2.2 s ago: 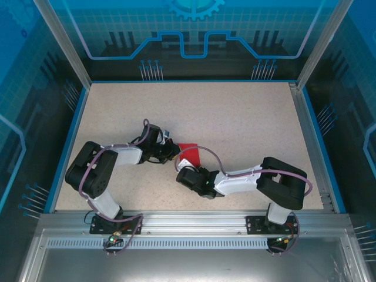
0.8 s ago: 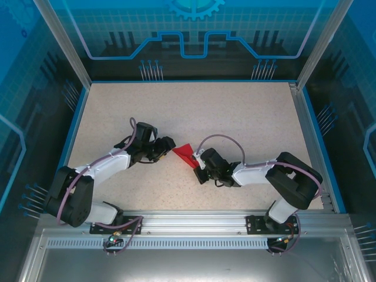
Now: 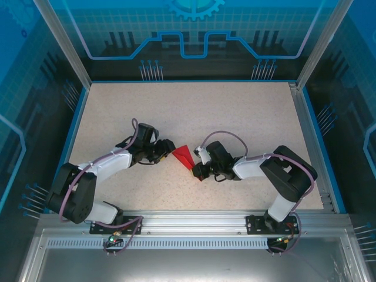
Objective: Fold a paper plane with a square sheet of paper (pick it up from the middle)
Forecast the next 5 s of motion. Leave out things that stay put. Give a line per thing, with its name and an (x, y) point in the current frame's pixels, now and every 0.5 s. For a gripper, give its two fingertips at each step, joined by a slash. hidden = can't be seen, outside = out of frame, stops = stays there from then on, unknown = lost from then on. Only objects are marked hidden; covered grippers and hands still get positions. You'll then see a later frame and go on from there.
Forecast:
robot's left gripper: (167, 155)/(174, 149) (171, 154)/(177, 149) (171, 156)/(177, 152) (173, 157)/(177, 154) (178, 159)/(183, 155) (181, 158)/(186, 155) (183, 160)/(188, 156) stops

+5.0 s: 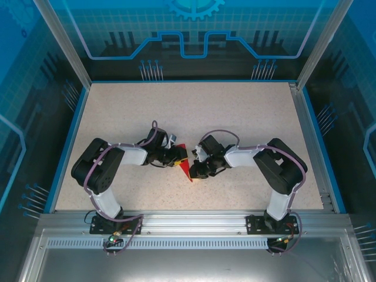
robot's left gripper: (183, 161)/(188, 157) (183, 161)/(188, 157) (184, 161)/(188, 158) (184, 161)/(188, 158) (184, 161)/(188, 158) (184, 161)/(188, 158) (184, 161)/(188, 157) (185, 160)/(189, 157) (184, 161)/(189, 157) (182, 152)/(189, 149) (183, 161)/(190, 157)
robot's right gripper: (190, 178)/(191, 178) (193, 180)/(193, 180) (192, 181)/(194, 181) (188, 172)/(188, 172) (185, 176)/(186, 176) (189, 182)/(189, 182) (188, 174)/(188, 174) (185, 169)/(185, 169) (188, 171)/(188, 171) stops

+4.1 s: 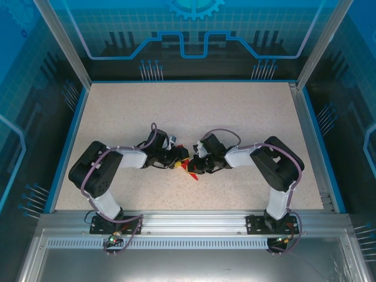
robot's left gripper: (183, 162)/(189, 157) (182, 155)/(189, 152) (183, 162)/(189, 158) (180, 160)/(186, 156) (171, 154)/(177, 150) (160, 149)/(167, 144) (178, 154)/(183, 150) (169, 151)/(174, 146) (161, 140)/(166, 136) (186, 154)/(190, 152) (186, 159)/(190, 156)

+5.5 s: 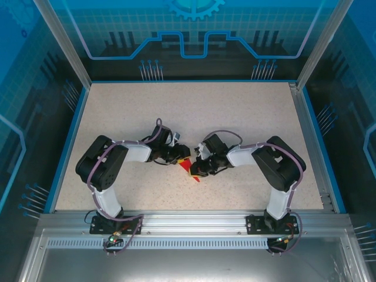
robot's left gripper: (186, 159)/(190, 156) (186, 159)/(191, 156) (181, 152)/(189, 149) (169, 158)/(182, 154) (172, 161)/(187, 157) (171, 161)/(181, 158) (166, 165)/(173, 162) stops
robot's right gripper: (190, 175)/(191, 175) (198, 184)/(199, 184) (209, 168)/(213, 169) (212, 160)/(220, 162) (209, 162)/(217, 164) (202, 163)/(210, 165) (192, 163)/(201, 164) (185, 160)/(193, 160) (182, 162)/(190, 162) (179, 165)/(187, 165) (181, 168)/(187, 167)

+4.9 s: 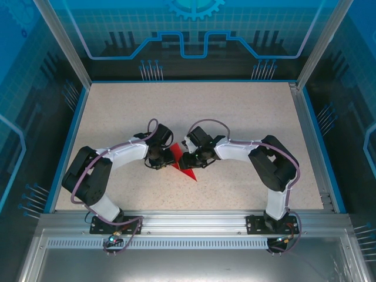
red folded paper: (179, 160) (186, 155) (193, 149) (198, 145) stops
robot's left gripper: (165, 166)/(172, 163) (166, 162)/(173, 159) (157, 156)/(166, 153) (154, 157)/(163, 153) (154, 157)/(163, 153) (153, 157)/(162, 153) (148, 155)/(157, 151) (143, 152)/(153, 148) (123, 146)/(142, 139) (113, 140)/(134, 135) (116, 135)/(137, 132)
robot's right gripper: (181, 167)/(187, 167) (185, 166)/(186, 166) (195, 147)/(196, 146) (199, 150)/(201, 150) (197, 152)/(202, 152) (196, 152)/(203, 152) (196, 152)/(203, 151) (196, 141)/(207, 141) (241, 125)/(260, 127) (257, 138)/(275, 139) (245, 133)/(261, 131)

